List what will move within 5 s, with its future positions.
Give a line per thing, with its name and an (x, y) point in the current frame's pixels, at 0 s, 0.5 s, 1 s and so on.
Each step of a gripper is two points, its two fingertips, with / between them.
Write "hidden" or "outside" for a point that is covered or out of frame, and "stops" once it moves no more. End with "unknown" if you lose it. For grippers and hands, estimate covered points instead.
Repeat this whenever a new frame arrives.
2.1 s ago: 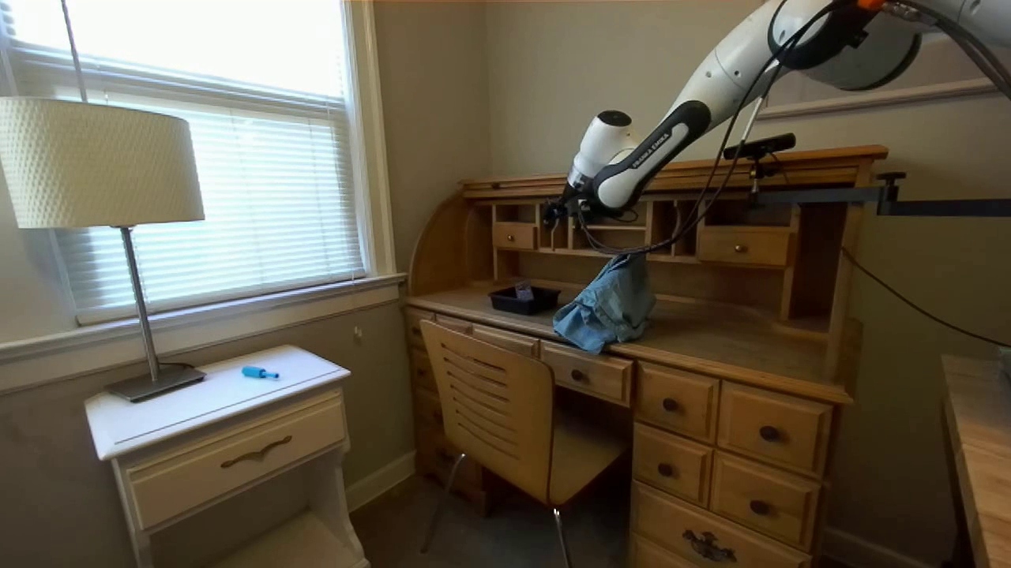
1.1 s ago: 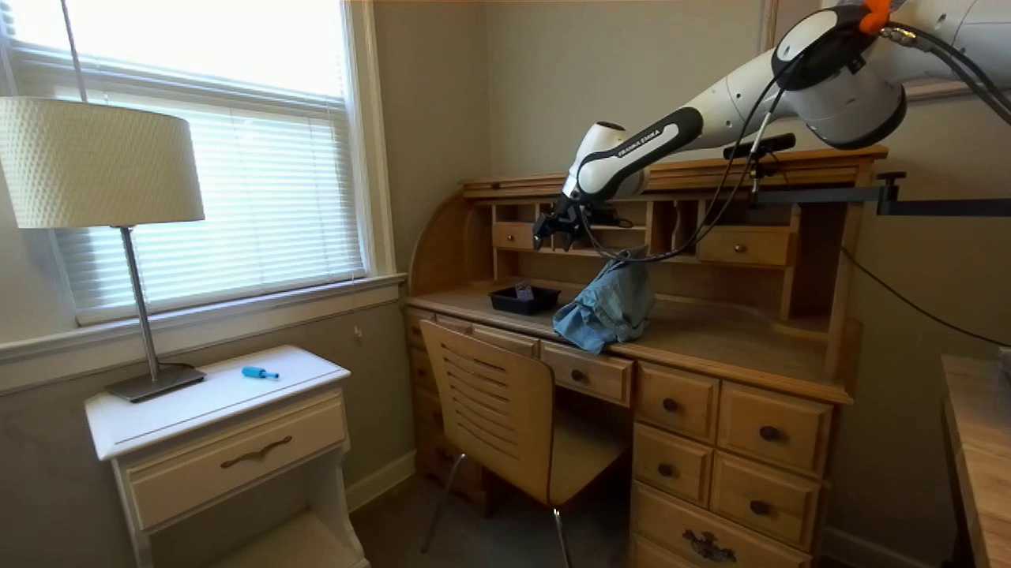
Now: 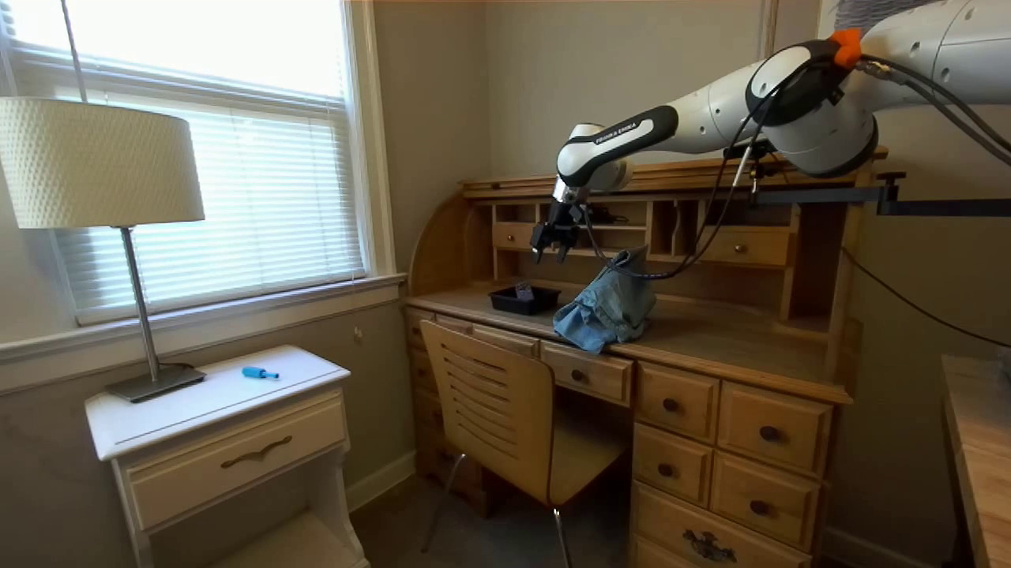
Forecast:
gripper: (561, 262)/(539, 263) (556, 264)/(535, 266) (526, 279)/(507, 281) (495, 298)/(479, 300) (486, 308)/(471, 310) (489, 323)/(473, 326) (481, 335)/(462, 341) (481, 338)/(461, 351) (481, 343)/(460, 359) (489, 339)/(468, 355) (486, 342)/(468, 356)

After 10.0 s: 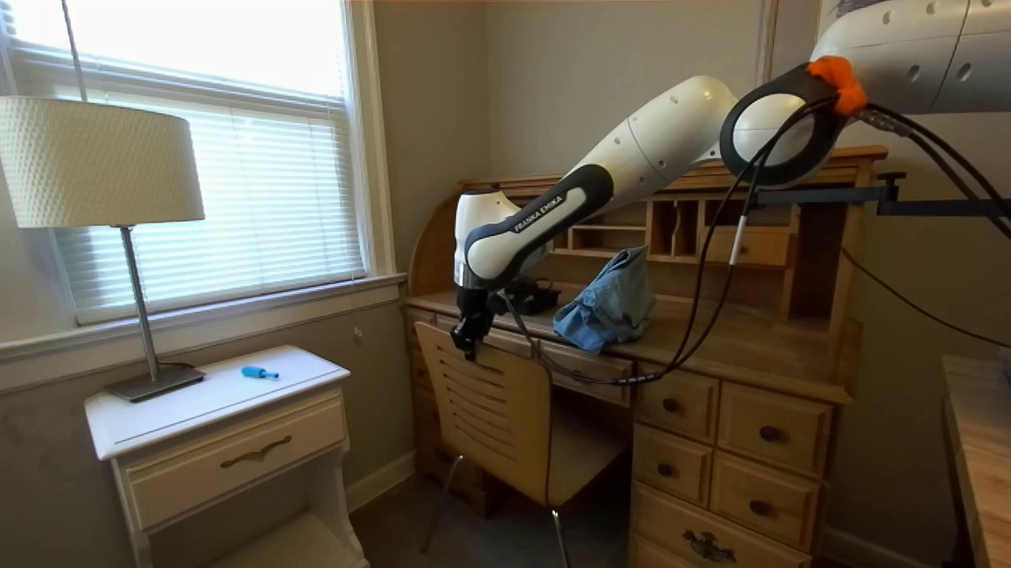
wooden chair with metal legs: (507, 431) (499, 436) (491, 442) (485, 447) (478, 451) (473, 456) stops
gripper: (475, 355)/(471, 359) (463, 362)/(459, 366) (453, 365)/(449, 369) (441, 368)/(436, 373) (432, 373)/(427, 377) (431, 373)/(426, 378) (432, 376)/(427, 381) (420, 384)/(415, 390) stops

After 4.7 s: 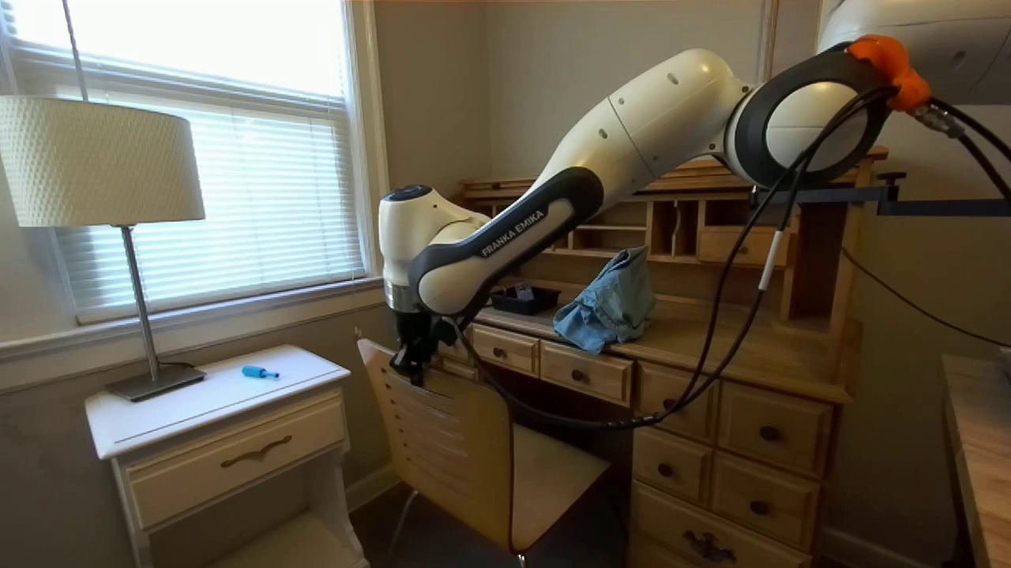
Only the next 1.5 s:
gripper: (423, 375)/(418, 381) (415, 363)/(408, 372) (378, 259)/(356, 279) (417, 296)/(387, 314)

